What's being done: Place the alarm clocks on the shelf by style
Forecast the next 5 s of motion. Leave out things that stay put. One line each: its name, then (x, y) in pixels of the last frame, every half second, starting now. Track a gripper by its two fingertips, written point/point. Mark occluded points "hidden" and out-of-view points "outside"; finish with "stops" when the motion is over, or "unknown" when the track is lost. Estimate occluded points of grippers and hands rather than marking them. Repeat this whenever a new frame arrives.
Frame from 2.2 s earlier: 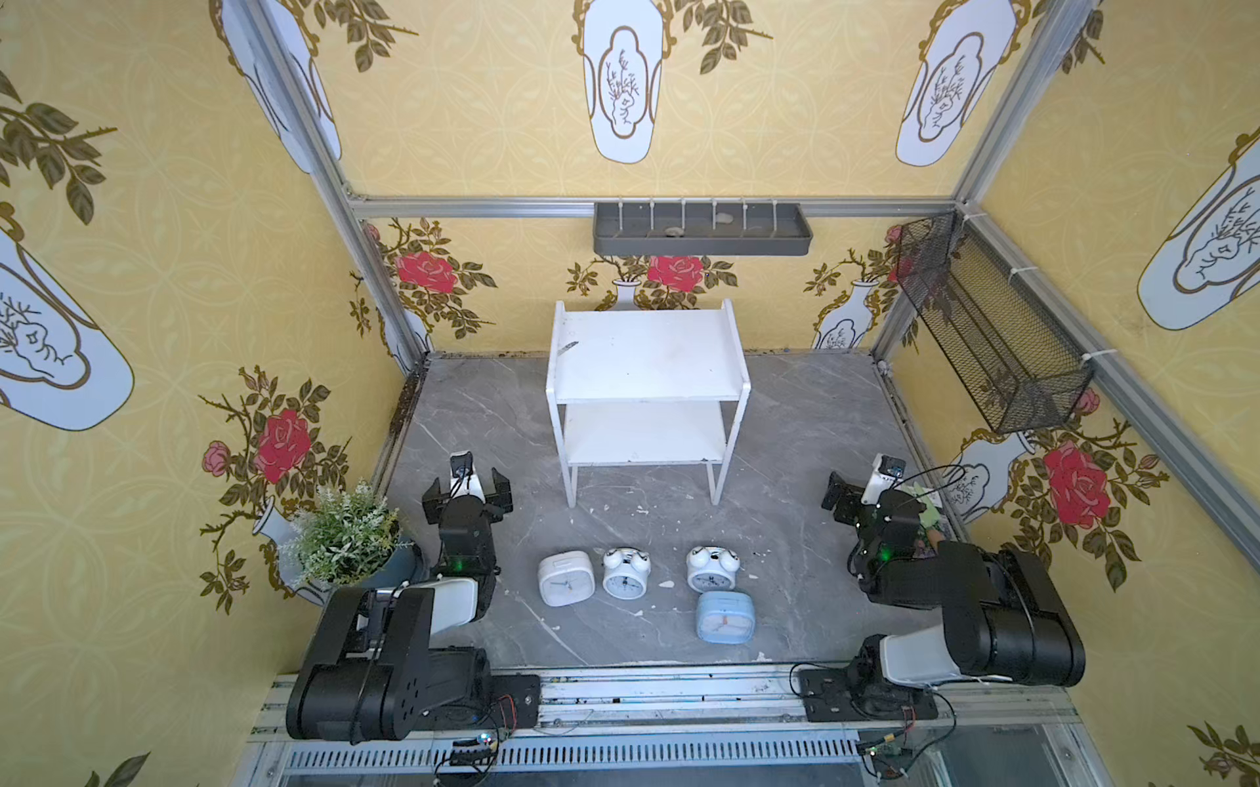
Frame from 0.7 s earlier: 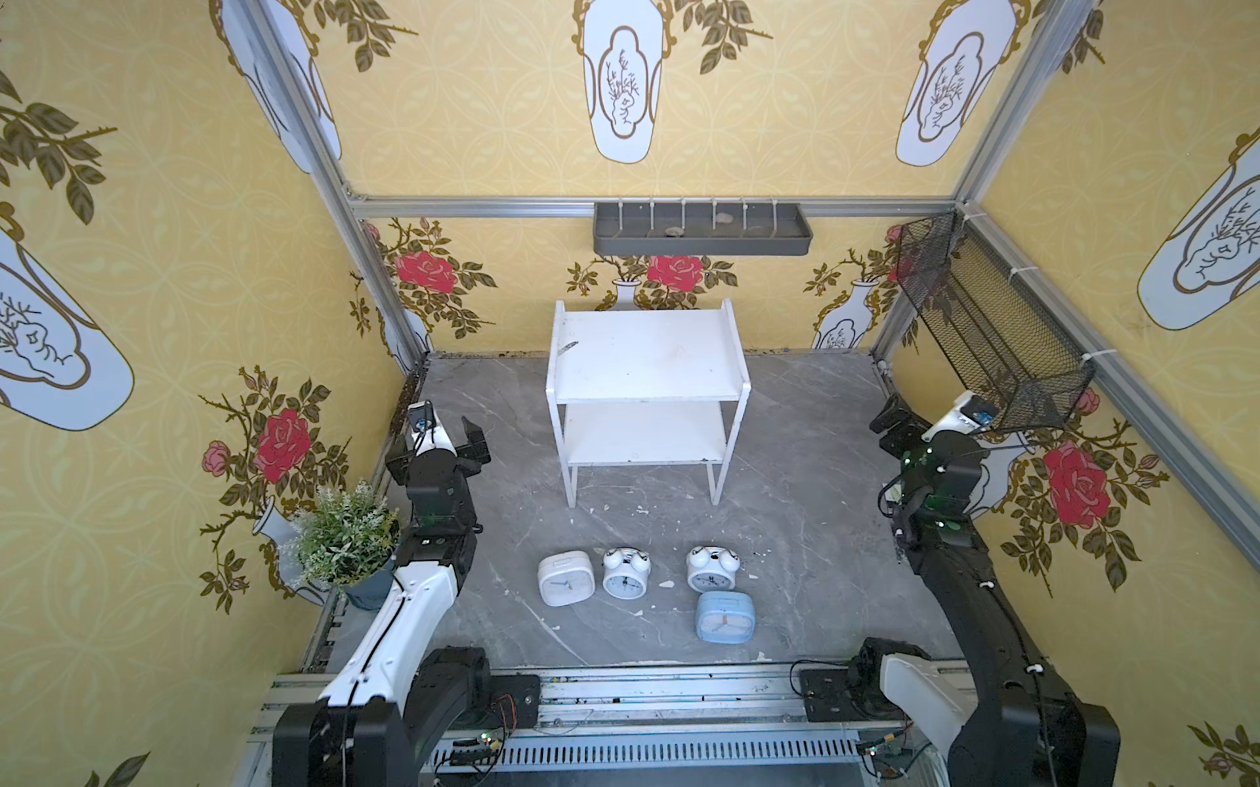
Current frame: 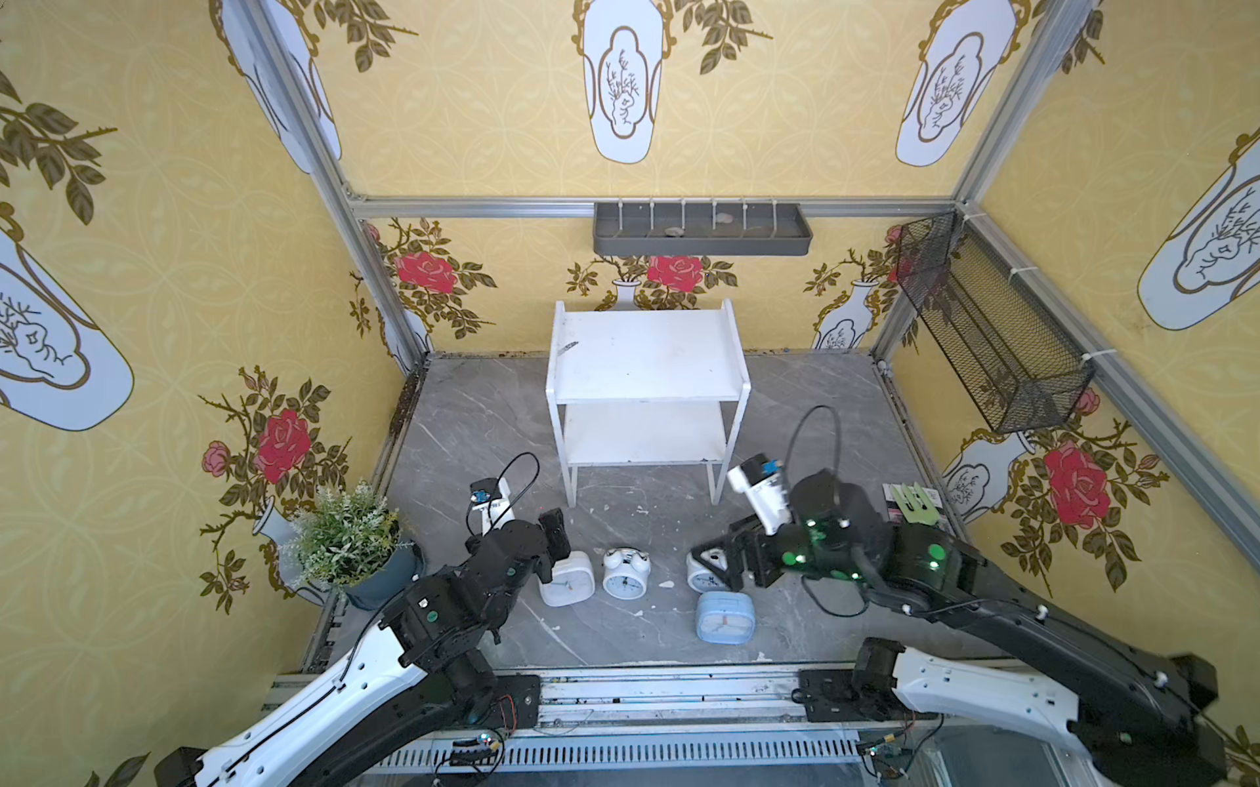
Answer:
white square alarm clock: (565, 578) (565, 578) (565, 578) (564, 581) (563, 582) (571, 575) (602, 553) (650, 529) (650, 539) (650, 541) (652, 520)
robot's left gripper: (509, 527)/(560, 512) (466, 565)/(501, 523) (468, 577)/(502, 533) (468, 583)/(501, 539) (468, 587)/(501, 542) (464, 578)/(499, 535) (508, 492)/(552, 478) (607, 496)/(626, 529) (628, 511)/(633, 536) (630, 518)/(632, 536) (632, 508)/(633, 525)
robot's right gripper: (695, 547)/(733, 527) (573, 578)/(603, 531) (564, 584)/(580, 545) (560, 585)/(572, 552) (564, 583)/(570, 565) (563, 581)/(569, 561) (615, 544)/(623, 524) (669, 524)/(674, 507) (668, 536)/(670, 519) (667, 534)/(669, 517) (672, 533)/(684, 486)

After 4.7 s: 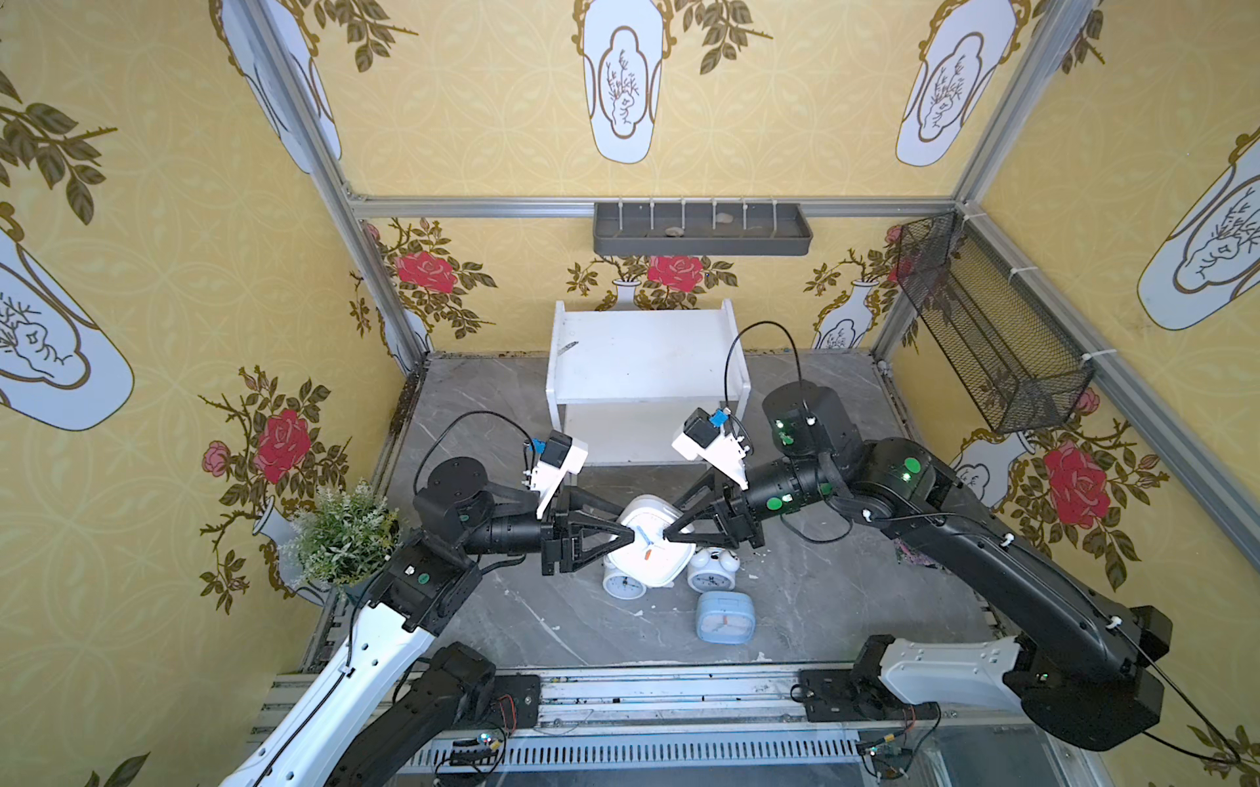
white square alarm clock: (650, 541) (654, 506) (648, 488) (643, 480) (625, 377) (617, 329) (596, 342) stops
robot's left gripper: (631, 517)/(633, 535) (630, 488)/(631, 504) (622, 472)/(623, 489) (617, 466)/(619, 484) (495, 447)/(538, 428) (485, 519)/(528, 494) (505, 524)/(544, 502) stops
robot's right gripper: (668, 534)/(670, 517) (667, 527)/(679, 484) (668, 513)/(670, 487) (664, 500)/(666, 482) (647, 390)/(655, 373) (638, 331)/(646, 317) (615, 353)/(620, 338) (610, 355)/(618, 335) (612, 358)/(624, 331) (619, 357)/(633, 329) (623, 351)/(640, 322)

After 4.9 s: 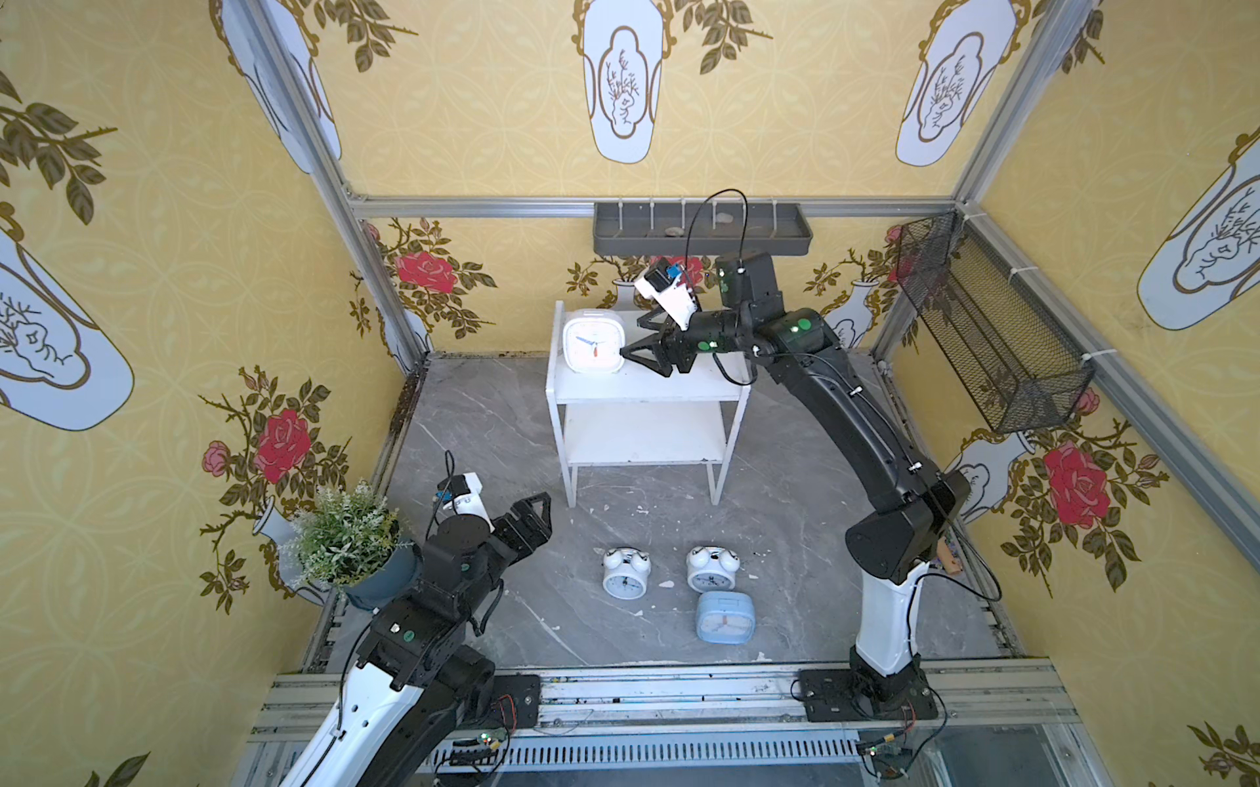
blue square alarm clock: (724, 618) (724, 618) (724, 618) (724, 618) (724, 618) (721, 620) (708, 626) (700, 630) (694, 630) (682, 626) (670, 602)
robot's left gripper: (510, 518)/(548, 497) (516, 514)/(553, 496) (576, 517)/(612, 519) (578, 514)/(615, 522) (583, 523)/(618, 535) (585, 524)/(620, 536) (588, 521)/(623, 532) (591, 521)/(625, 531) (592, 519)/(626, 530) (591, 518)/(625, 528) (604, 521)/(629, 548)
robot's right gripper: (623, 352)/(639, 323) (629, 414)/(643, 379) (697, 598)/(720, 563) (702, 607)/(744, 588) (700, 616)/(751, 598) (700, 622)/(750, 601) (697, 634)/(736, 614) (692, 638)/(734, 612) (685, 633)/(711, 614) (689, 631)/(703, 620) (685, 604)/(696, 586)

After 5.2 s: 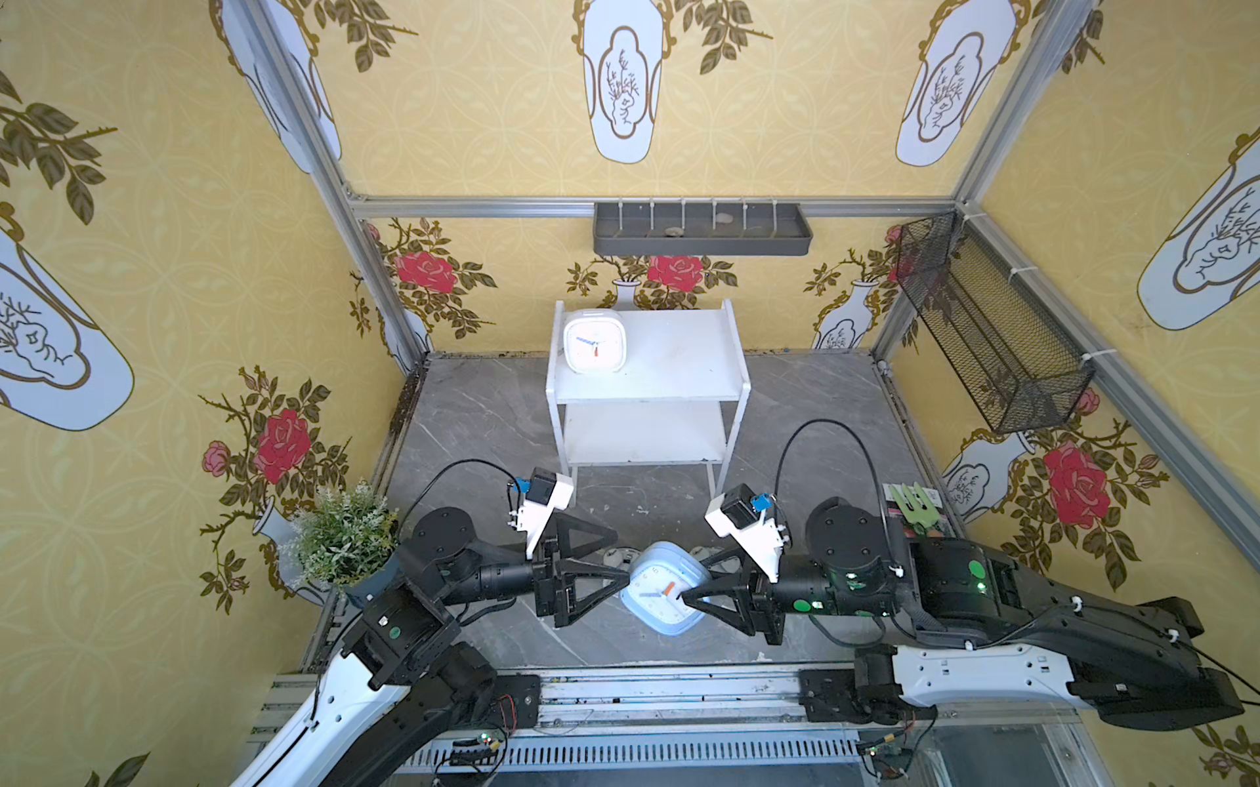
blue square alarm clock: (665, 588) (646, 561) (644, 562) (645, 563) (646, 547) (646, 524) (644, 518) (661, 454) (706, 340) (710, 319) (699, 327)
robot's left gripper: (617, 537)/(629, 577) (627, 550)/(628, 583) (630, 548)/(627, 583) (633, 555)/(631, 573) (635, 540)/(631, 560) (635, 513)/(630, 532) (633, 511)/(627, 530) (616, 486)/(613, 527) (570, 481)/(599, 491) (567, 497)/(602, 500) (570, 499)/(606, 501)
robot's right gripper: (685, 595)/(693, 573) (667, 562)/(672, 542) (664, 562)/(668, 541) (667, 565)/(670, 546) (669, 555)/(677, 518) (669, 545)/(672, 518) (662, 530)/(664, 510) (675, 490)/(678, 470) (718, 339)/(725, 326) (725, 326)/(728, 316) (712, 335)/(715, 326)

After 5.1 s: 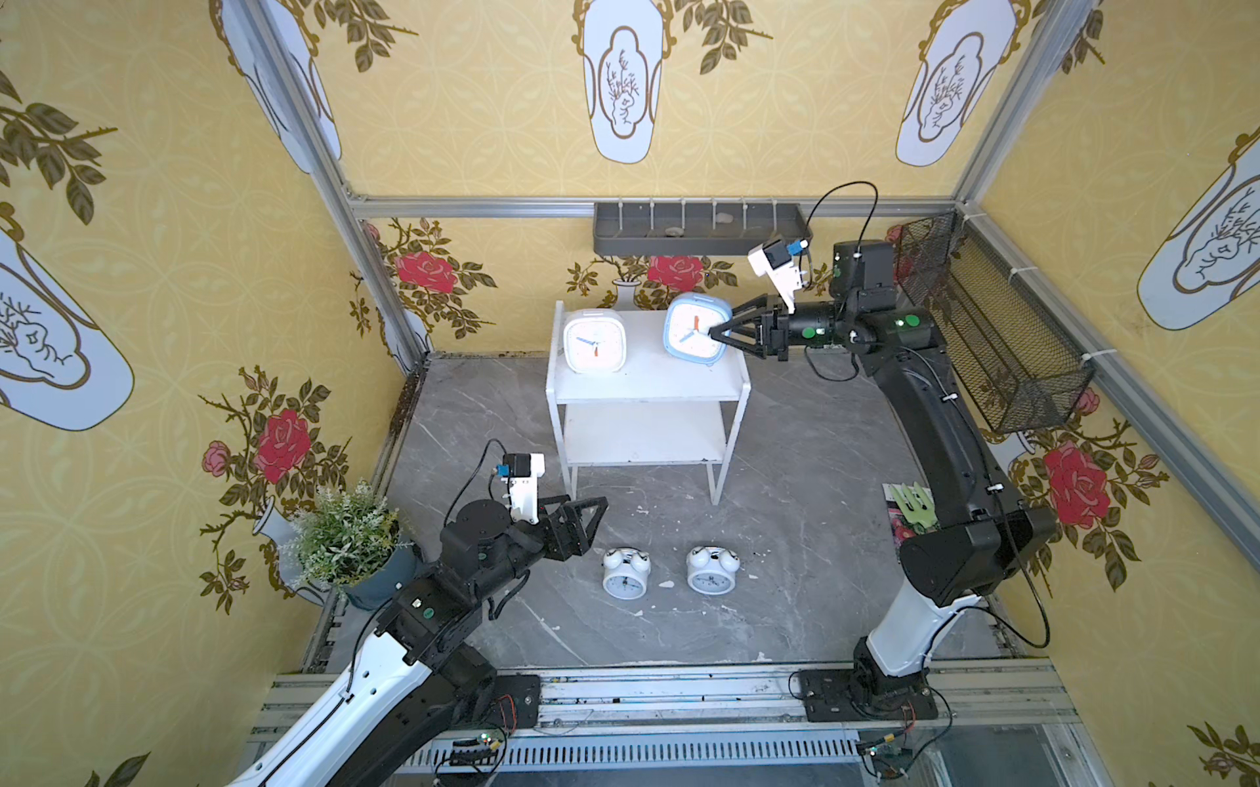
blue square alarm clock: (697, 329) (673, 338) stops
robot's left gripper: (571, 499)/(606, 502) (571, 500)/(606, 503) (572, 502)/(607, 505) (575, 499)/(610, 502) (577, 499)/(611, 502) (577, 499)/(611, 502) (576, 500)/(611, 503) (576, 499)/(610, 503) (571, 498)/(608, 501) (563, 507)/(600, 504) (523, 546)/(561, 529)
robot's right gripper: (712, 332)/(715, 322) (688, 342)/(692, 331) (689, 343)/(695, 332) (691, 345)/(699, 330) (694, 353)/(708, 332) (699, 351)/(714, 330) (704, 346)/(721, 325) (707, 342)/(725, 322) (711, 362)/(732, 338) (706, 482)/(728, 466) (636, 561)/(663, 542)

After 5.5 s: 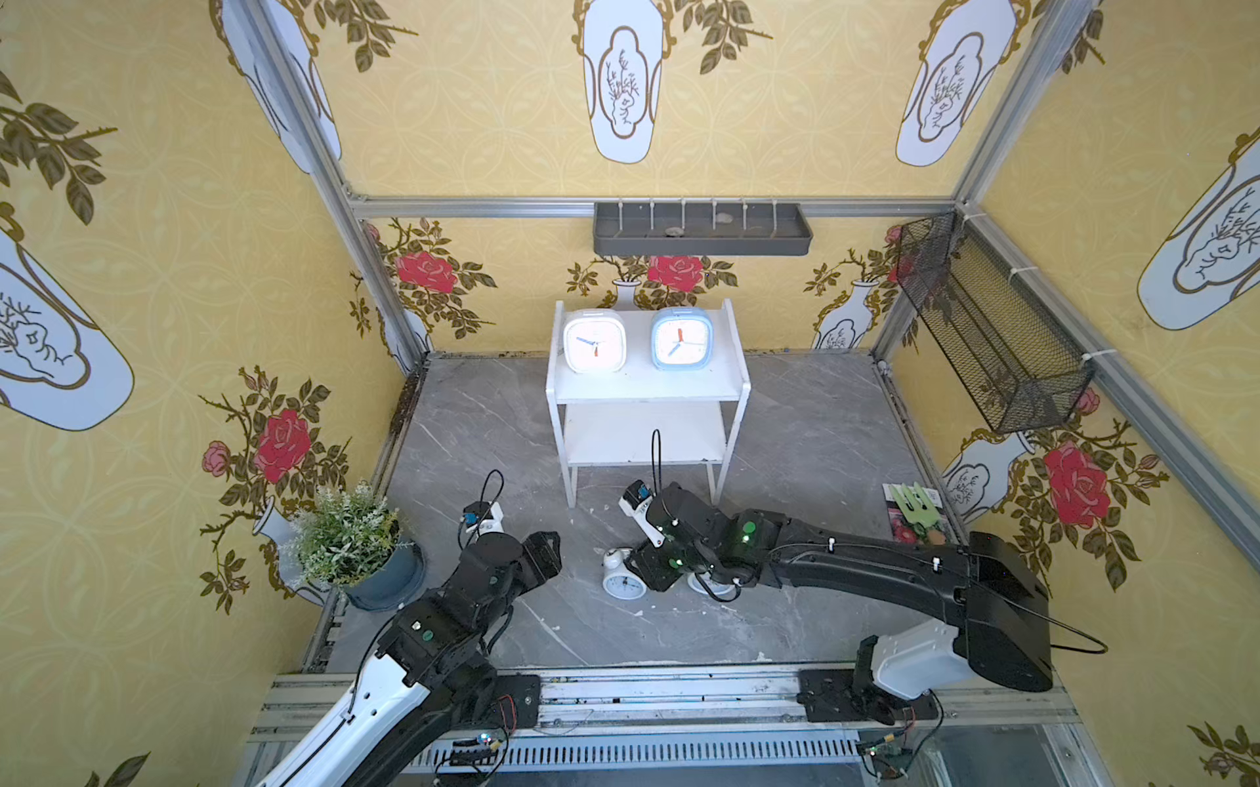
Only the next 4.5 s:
white twin-bell alarm clock: (626, 575) (626, 575) (625, 574) (627, 571) (642, 565) (661, 556) (677, 545) (668, 542) (660, 554) (656, 561)
robot's left gripper: (519, 555)/(557, 536) (523, 555)/(560, 538) (522, 558)/(560, 541) (519, 559)/(560, 539) (548, 546)/(590, 541) (600, 545)/(635, 565) (627, 543)/(669, 593) stops
robot's right gripper: (627, 564)/(646, 548) (622, 557)/(634, 547) (626, 555)/(631, 552) (628, 554)/(629, 553) (645, 549)/(646, 549) (685, 539)/(686, 538) (696, 526)/(697, 526) (687, 524)/(687, 524) (674, 534)/(675, 534) (668, 542)/(669, 541)

